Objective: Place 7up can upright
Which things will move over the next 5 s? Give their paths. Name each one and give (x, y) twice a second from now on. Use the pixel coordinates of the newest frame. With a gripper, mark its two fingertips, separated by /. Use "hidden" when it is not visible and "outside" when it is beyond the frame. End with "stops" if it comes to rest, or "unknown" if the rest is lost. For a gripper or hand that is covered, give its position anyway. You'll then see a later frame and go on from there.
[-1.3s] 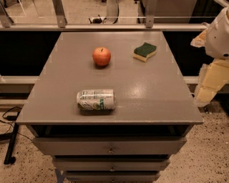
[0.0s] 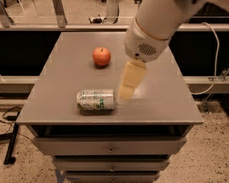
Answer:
silver and green 7up can: (96, 100) (96, 100) (96, 100) (96, 100) (96, 100) (96, 97) (97, 92) (95, 81) (96, 71) (98, 59) (101, 52)
robot gripper with yellow fingers: (122, 102)/(126, 45) (95, 109)/(101, 56) (83, 114)/(92, 64) (83, 116)/(92, 68) (84, 119)/(92, 74) (88, 113)/(93, 84) (88, 102)/(92, 83) (85, 90)/(90, 71) (84, 77)/(90, 60) (88, 62)/(96, 44) (93, 53)/(101, 35)

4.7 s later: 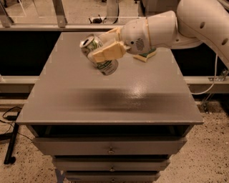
silver and green 7up can: (99, 55) (105, 53) (114, 57) (124, 57) (134, 59) (143, 63) (147, 68) (148, 72) (148, 74) (150, 74) (150, 75)
robot gripper with yellow fingers: (90, 57)/(98, 38) (97, 55)/(105, 37) (109, 59)/(117, 42) (119, 60)/(126, 43) (131, 62)/(137, 45) (140, 66)/(147, 50) (144, 71)/(151, 55) (145, 74)/(152, 59) (145, 76)/(152, 63) (153, 83)/(158, 57) (165, 84)/(165, 48)

